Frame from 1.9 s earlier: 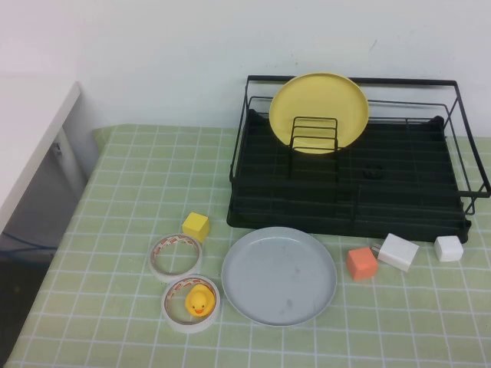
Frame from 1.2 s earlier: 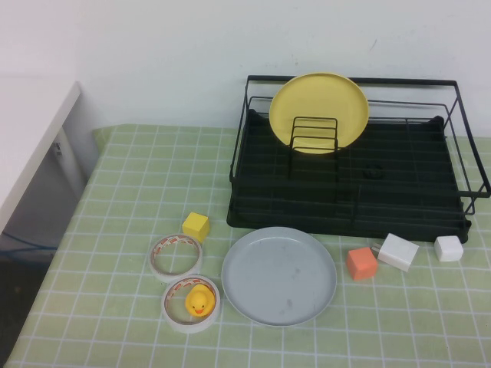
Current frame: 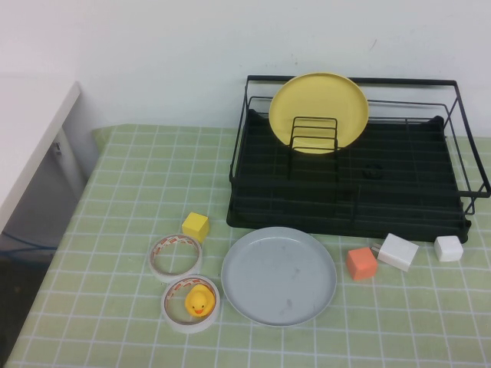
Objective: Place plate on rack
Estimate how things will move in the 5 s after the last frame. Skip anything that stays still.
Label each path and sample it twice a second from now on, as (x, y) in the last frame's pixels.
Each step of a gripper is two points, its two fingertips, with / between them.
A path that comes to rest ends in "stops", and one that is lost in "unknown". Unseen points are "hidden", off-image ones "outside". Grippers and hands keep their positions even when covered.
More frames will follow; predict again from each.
grey plate: (279, 276) (279, 276) (279, 276) (279, 276) (279, 276) (279, 276) (280, 276) (282, 276) (291, 270) (300, 259) (330, 252)
robot's left gripper: outside (22, 348)/(22, 348) (14, 249)/(14, 249) (143, 275)/(148, 277) (194, 251)/(221, 256) (217, 264)/(237, 265) (221, 274)/(239, 273) (233, 277)/(237, 277) (240, 274)/(240, 274) (252, 255)/(252, 255) (267, 197)/(267, 197)

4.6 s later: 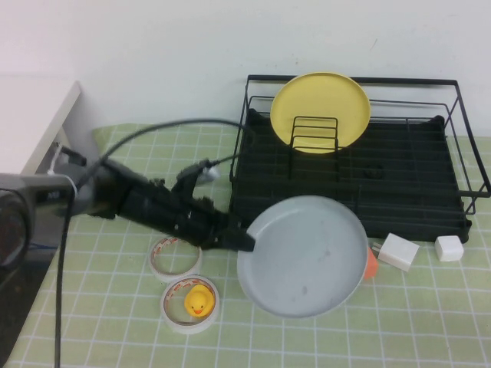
grey plate: (302, 256) (337, 251) (372, 246) (381, 232) (381, 210) (399, 149) (384, 76) (363, 36) (349, 54) (328, 73) (317, 89)
robot's left gripper: (254, 245)/(255, 245) (278, 196)/(278, 196) (308, 199)/(309, 199) (312, 183)/(312, 183) (307, 167)/(309, 167) (270, 157)/(301, 160) (208, 150)/(209, 150) (118, 190)/(118, 190) (102, 218)/(102, 218) (121, 242)/(121, 242) (123, 245)/(123, 245)
robot's right gripper: outside outside outside (420, 220)/(432, 221) (411, 225)/(414, 224) (433, 154)/(439, 148) (410, 78)/(415, 72) (394, 18)/(397, 11) (367, 63)/(370, 56) (345, 64)/(350, 57) (340, 87)/(345, 81)

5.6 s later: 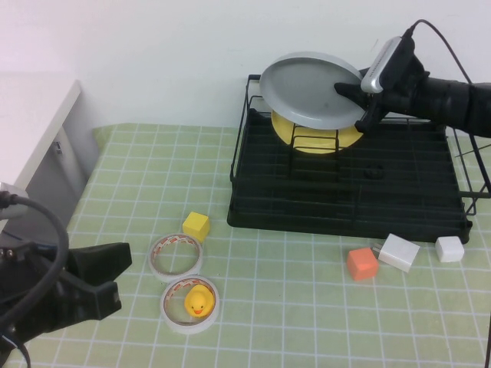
grey plate: (315, 90) (317, 71) (317, 92) (317, 91) (318, 89) (320, 99) (315, 122) stops
robot's left gripper: (127, 253)/(127, 253) (127, 253)/(127, 253) (127, 253)/(127, 253) (130, 258)/(130, 258) (136, 268)/(136, 268) (137, 270)/(137, 270) (139, 275)/(139, 275) (136, 274)/(136, 274) (104, 310)/(104, 310) (38, 339)/(38, 339) (36, 341)/(36, 341)
robot's right gripper: (337, 85)/(341, 79) (341, 67)/(345, 60) (338, 88)/(342, 82) (339, 88)/(344, 81) (341, 87)/(345, 80) (342, 97)/(350, 87) (339, 96)/(358, 81) (332, 76)/(347, 67) (392, 10)/(392, 10) outside outside

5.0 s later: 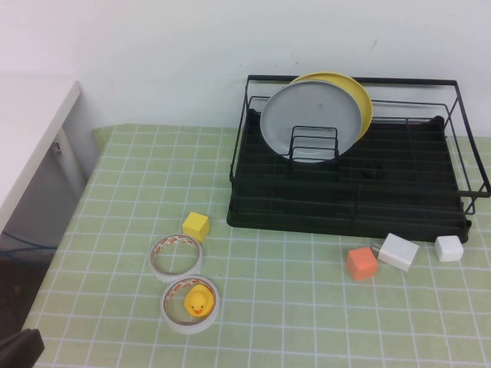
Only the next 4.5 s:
robot's left gripper: (36, 341)/(36, 341) (36, 341)/(36, 341) (38, 347)/(38, 347) (42, 362)/(42, 362) (43, 364)/(43, 364) (43, 364)/(43, 364) (43, 364)/(43, 364) (43, 364)/(43, 364) (29, 366)/(29, 366) outside

